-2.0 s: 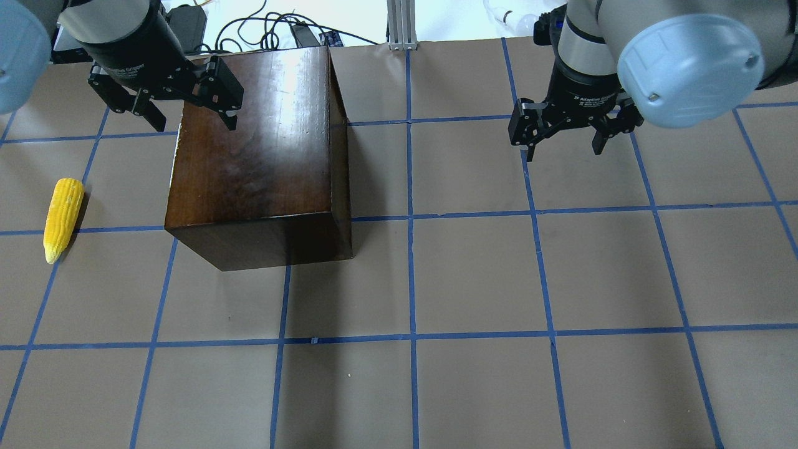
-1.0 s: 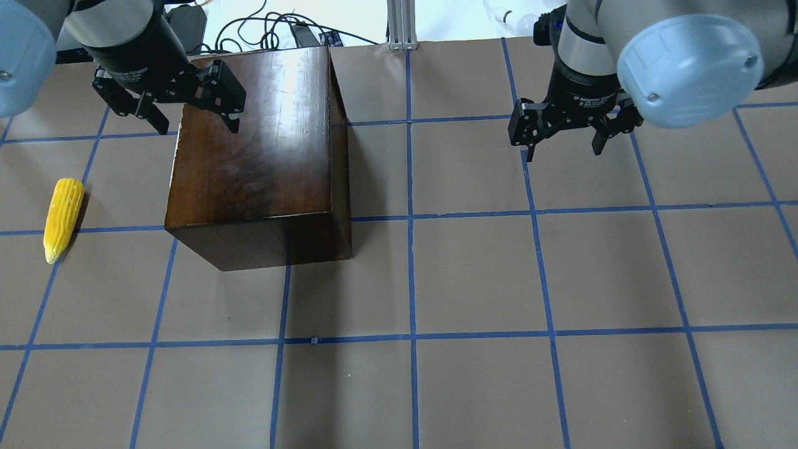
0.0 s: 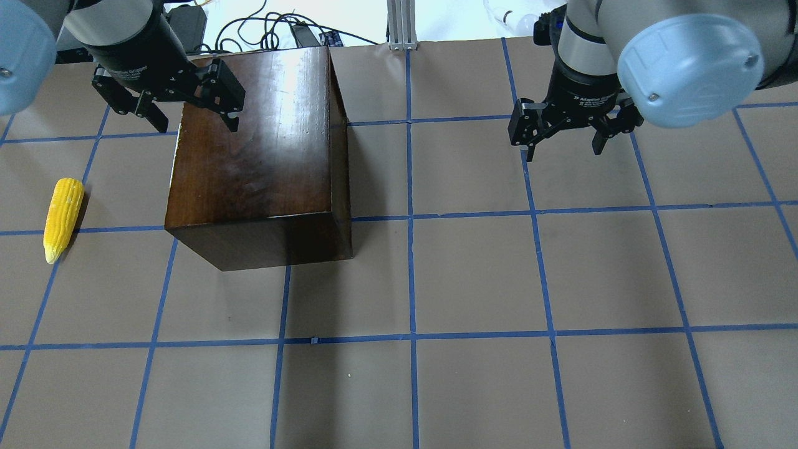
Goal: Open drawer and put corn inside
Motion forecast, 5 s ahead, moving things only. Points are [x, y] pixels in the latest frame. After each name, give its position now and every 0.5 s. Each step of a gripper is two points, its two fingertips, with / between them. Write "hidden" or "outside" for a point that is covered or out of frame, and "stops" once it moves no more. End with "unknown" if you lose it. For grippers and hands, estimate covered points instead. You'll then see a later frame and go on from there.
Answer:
robot's left gripper: [170, 129]/[234, 127] [151, 126]/[214, 122] [82, 131]/[142, 126] [67, 145]/[118, 136] [98, 151]/[140, 139] [124, 154]/[160, 140] [138, 157]/[171, 143] [143, 159]/[176, 147] [152, 161]/[184, 147] [156, 164]/[187, 150] [159, 167]/[189, 153]

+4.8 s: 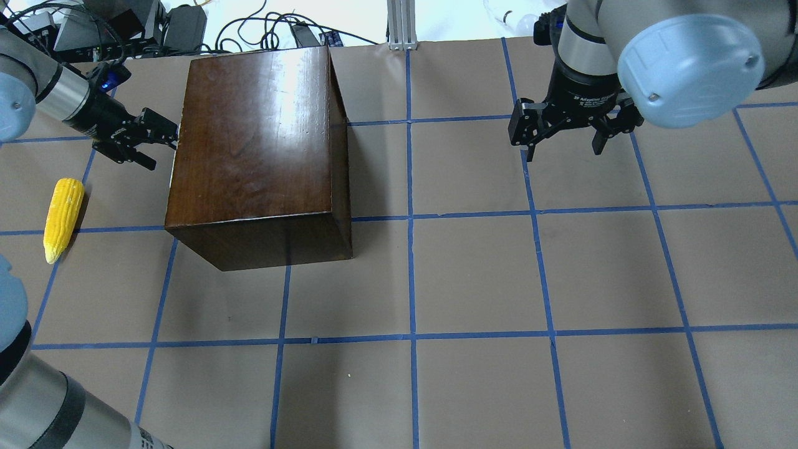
wooden drawer with white handle: [247, 156] [247, 156] [246, 156] [244, 156] [237, 156] [226, 157] [219, 157] [210, 159] [202, 160] [198, 161] [194, 161]
robot's left gripper: [158, 166]/[188, 152] [160, 170]/[190, 155] [160, 171]/[191, 157] [154, 171]/[185, 159] [145, 170]/[178, 158] [133, 171]/[166, 159] [123, 173]/[155, 159] [113, 175]/[145, 160] [106, 177]/[139, 163] [98, 181]/[132, 167] [92, 181]/[126, 167]

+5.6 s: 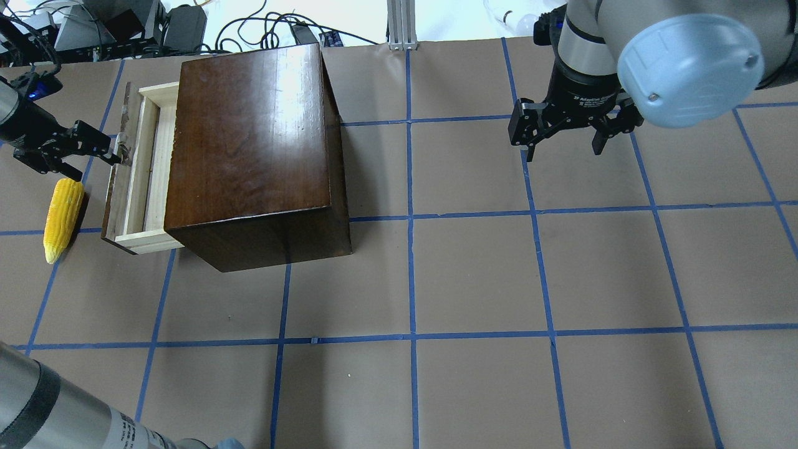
yellow corn cob: [62, 218] [62, 218] [62, 218] [62, 218] [62, 218] [62, 218] [60, 218] [53, 215] [45, 195] [38, 151] [58, 125]
robot's left gripper: [83, 177]/[119, 165] [78, 178]/[115, 166] [71, 175]/[109, 163] [28, 167]/[72, 161] [23, 184]/[62, 185] [40, 202]/[77, 204] [52, 204]/[78, 206] [54, 202]/[70, 203] [28, 178]/[46, 180] [7, 132]/[20, 133] [61, 106]/[76, 106]

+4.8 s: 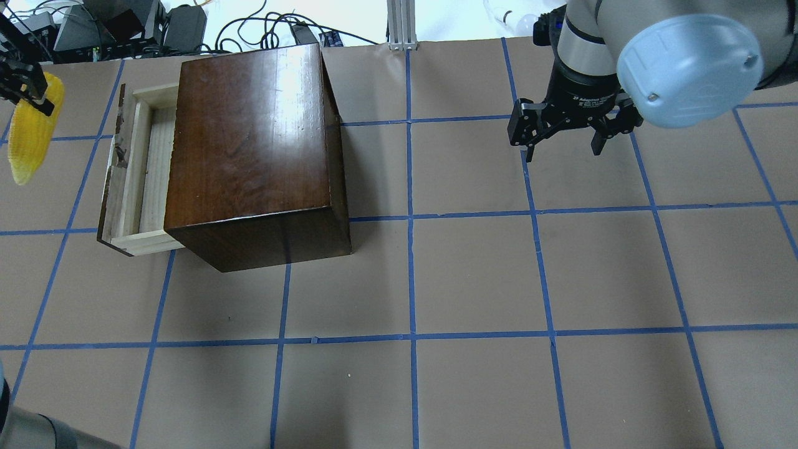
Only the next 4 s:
yellow corn cob: [34, 127] [86, 123] [120, 140] [147, 147] [154, 154] [158, 160] [151, 162] stops
robot's left gripper: [34, 112]/[48, 112] [89, 108]/[103, 105] [122, 129]/[135, 127] [148, 134]/[161, 132] [145, 138]/[168, 135] [121, 128]/[167, 122] [143, 112]/[196, 101] [189, 118]/[249, 112] [190, 132]/[252, 124]

